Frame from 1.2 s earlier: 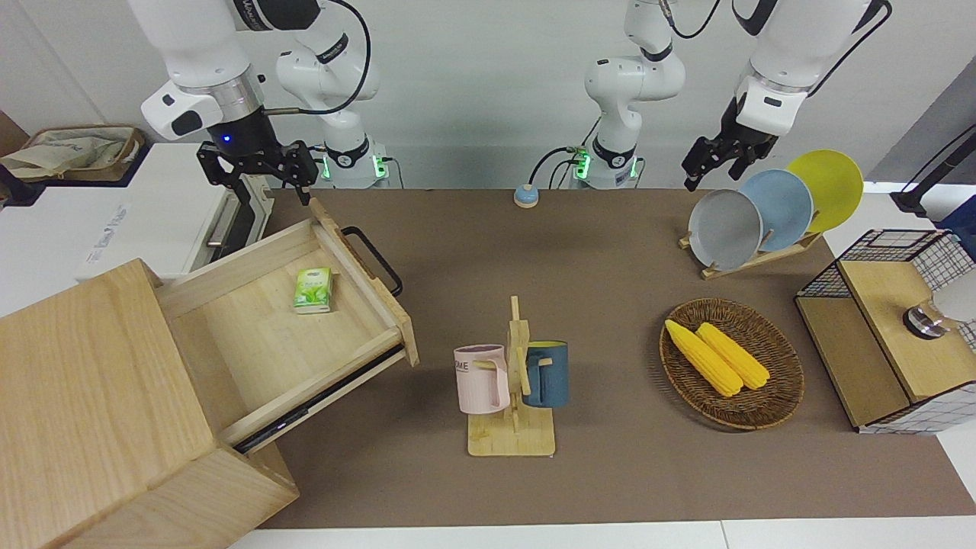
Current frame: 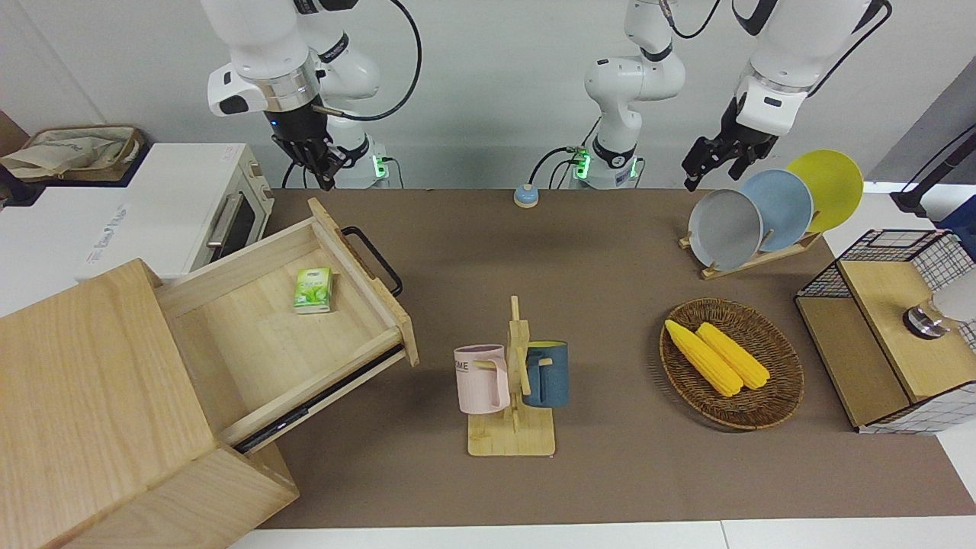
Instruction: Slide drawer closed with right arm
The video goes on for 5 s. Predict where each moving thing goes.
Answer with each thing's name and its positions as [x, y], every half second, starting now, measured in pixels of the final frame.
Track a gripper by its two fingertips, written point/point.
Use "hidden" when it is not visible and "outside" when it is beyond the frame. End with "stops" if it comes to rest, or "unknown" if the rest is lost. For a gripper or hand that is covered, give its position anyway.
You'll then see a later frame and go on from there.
wooden drawer with black handle: [281, 326] [281, 326] [281, 326] [281, 326] [277, 328] [273, 330] [267, 334] [240, 350] [199, 373] [169, 391] [143, 405]
small green box: [313, 290] [313, 290] [313, 290] [313, 290] [310, 292] [306, 294] [301, 297] [272, 311] [231, 332] hidden hidden
robot's right gripper: [329, 186]/[331, 187] [378, 180]/[378, 180] [413, 206]/[413, 206] [418, 228]/[418, 228] [414, 251]/[414, 252] [399, 272]/[399, 273] [384, 285]/[385, 285] [357, 300]/[357, 300] [320, 317]/[320, 317] [278, 329]/[279, 330] [232, 345]/[232, 345]

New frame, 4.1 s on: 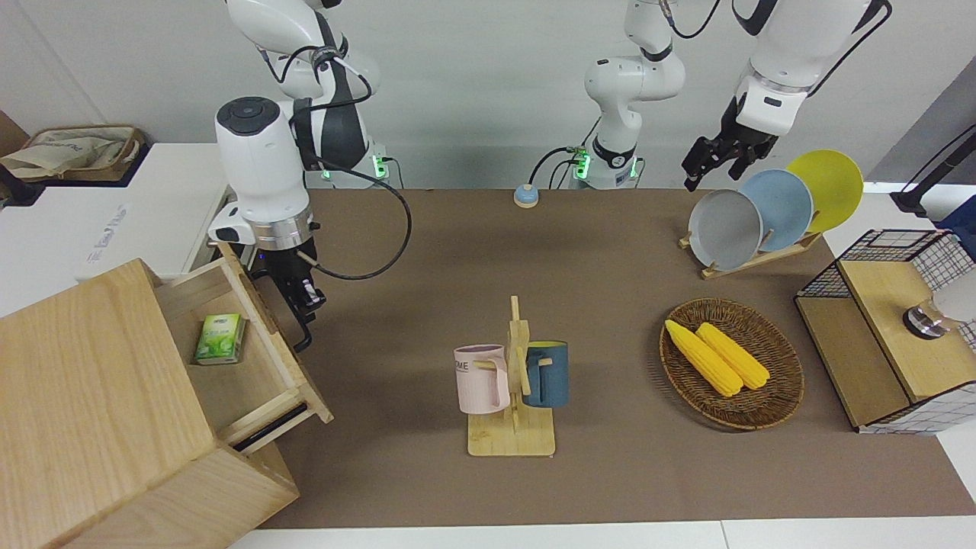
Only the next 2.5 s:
wooden drawer with black handle: [188, 380] [162, 394] [136, 409] [116, 421] stops
robot's right gripper: [307, 321]/[307, 321] [266, 332]/[266, 332] [232, 346]/[232, 346] [235, 345]/[235, 345] [284, 308]/[284, 309] [277, 249]/[300, 253]

